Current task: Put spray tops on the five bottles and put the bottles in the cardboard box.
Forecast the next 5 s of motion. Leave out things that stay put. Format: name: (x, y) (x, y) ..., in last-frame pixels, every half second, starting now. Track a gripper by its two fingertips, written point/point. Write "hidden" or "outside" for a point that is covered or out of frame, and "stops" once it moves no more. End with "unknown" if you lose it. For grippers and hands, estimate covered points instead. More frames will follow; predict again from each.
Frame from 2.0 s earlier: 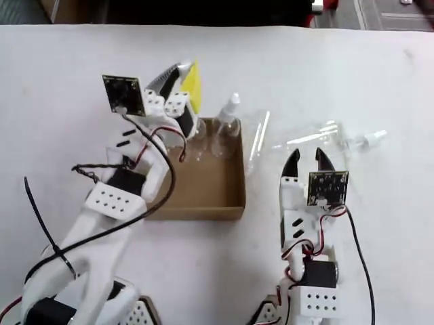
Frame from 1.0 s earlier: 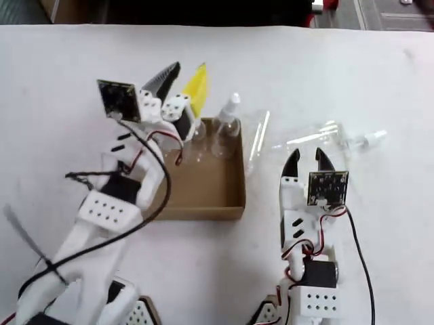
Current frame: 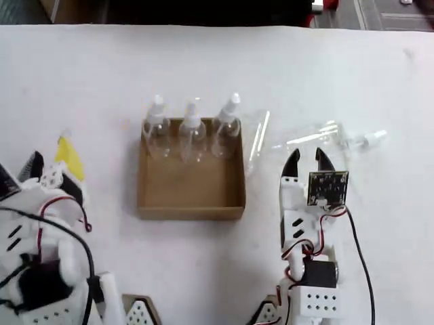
clear plastic bottle: (309, 138) (309, 138) (309, 138) (309, 138) (309, 138) (309, 138) hidden hidden (335, 165) (340, 182) (339, 185)
left gripper: (37, 151)/(62, 136) (56, 159)/(77, 146) (70, 158)/(93, 149) (83, 156)/(107, 150) (86, 154)/(110, 149) stops
right gripper: (298, 148)/(318, 148) (298, 148)/(318, 148) (291, 156)/(309, 155) (291, 157)/(309, 155) (299, 150)/(318, 144) (309, 145)/(328, 132) (313, 148)/(326, 127) (313, 152)/(320, 128) (323, 157)/(335, 136) (328, 162)/(344, 145) (327, 166)/(345, 150)

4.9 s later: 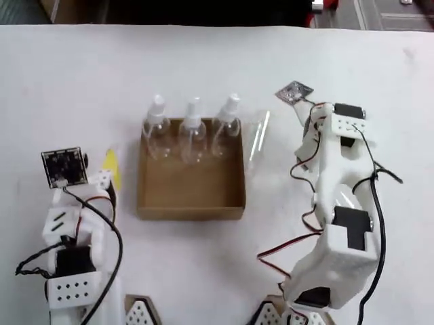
clear plastic bottle: (340, 185) (338, 184) (336, 183) (336, 183) (338, 183) (343, 183) (321, 178) (248, 164) (194, 169) (170, 174) (163, 177)
left gripper: (85, 154)/(110, 148) (85, 154)/(110, 148) (85, 154)/(110, 148) (85, 154)/(110, 148) (85, 154)/(110, 148) (85, 154)/(110, 148) (85, 153)/(109, 148) (84, 152)/(108, 148) (77, 152)/(101, 147) stops
right gripper: (328, 166)/(346, 149) (325, 166)/(341, 153) (323, 164)/(336, 154) (324, 164)/(337, 155) (325, 165)/(338, 155) (329, 164)/(343, 153) (304, 158)/(320, 146) (231, 146)/(248, 135) (178, 153)/(192, 142) (153, 159)/(165, 148) (143, 161)/(155, 151)

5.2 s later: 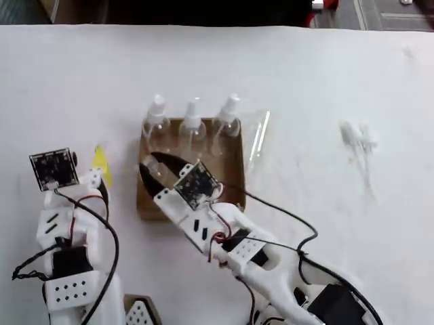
right gripper: (140, 162)/(151, 152) (141, 163)/(155, 149) (142, 164)/(159, 146) (157, 160)/(178, 138) (210, 141)/(236, 122) (294, 120)/(324, 115) (309, 137)/(338, 136) (343, 131)/(371, 134) (356, 128)/(381, 132) (361, 127)/(383, 133) (360, 132)/(375, 137)

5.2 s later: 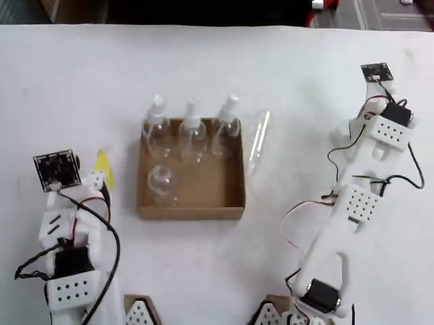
white spray top: hidden hidden hidden hidden hidden hidden hidden hidden hidden (259, 145) (212, 136)
right gripper: (359, 134)/(372, 138) (384, 116)/(397, 121) (409, 99)/(422, 104) (374, 126)/(387, 127) (340, 154)/(352, 150) (318, 172)/(330, 165) (315, 176)/(327, 168) (313, 179)/(323, 171) (317, 167)/(327, 159) (272, 143)/(287, 133) (197, 125)/(215, 112)

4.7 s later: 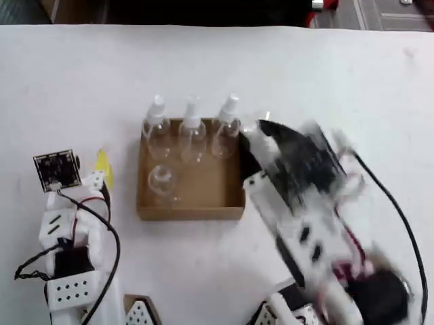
white spray top: (259, 145) (191, 126) (163, 114) (162, 121) (163, 150) (161, 164) (161, 164) (162, 165) stops
right gripper: (241, 131)/(258, 121) (180, 114)/(197, 102) (156, 99)/(172, 89) (154, 108)/(170, 98) (159, 120)/(181, 106) (164, 122)/(190, 105) (222, 122)/(250, 113) (293, 127)/(323, 128) (273, 148)/(302, 144) (258, 164)/(286, 157) (261, 161)/(287, 154)

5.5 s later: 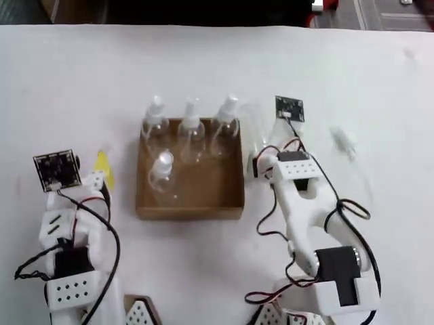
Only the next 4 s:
clear plastic bottle: (256, 133) (259, 133) (261, 132) (263, 131) (263, 131) (275, 133) (279, 202) (274, 200) (273, 209)
right gripper: (263, 157)/(288, 152) (265, 156)/(288, 151) (267, 154)/(287, 151) (269, 153)/(287, 151) (270, 153)/(284, 151) (291, 154)/(304, 154) (344, 172)/(361, 176) (325, 207)/(342, 196) (303, 234)/(321, 218)

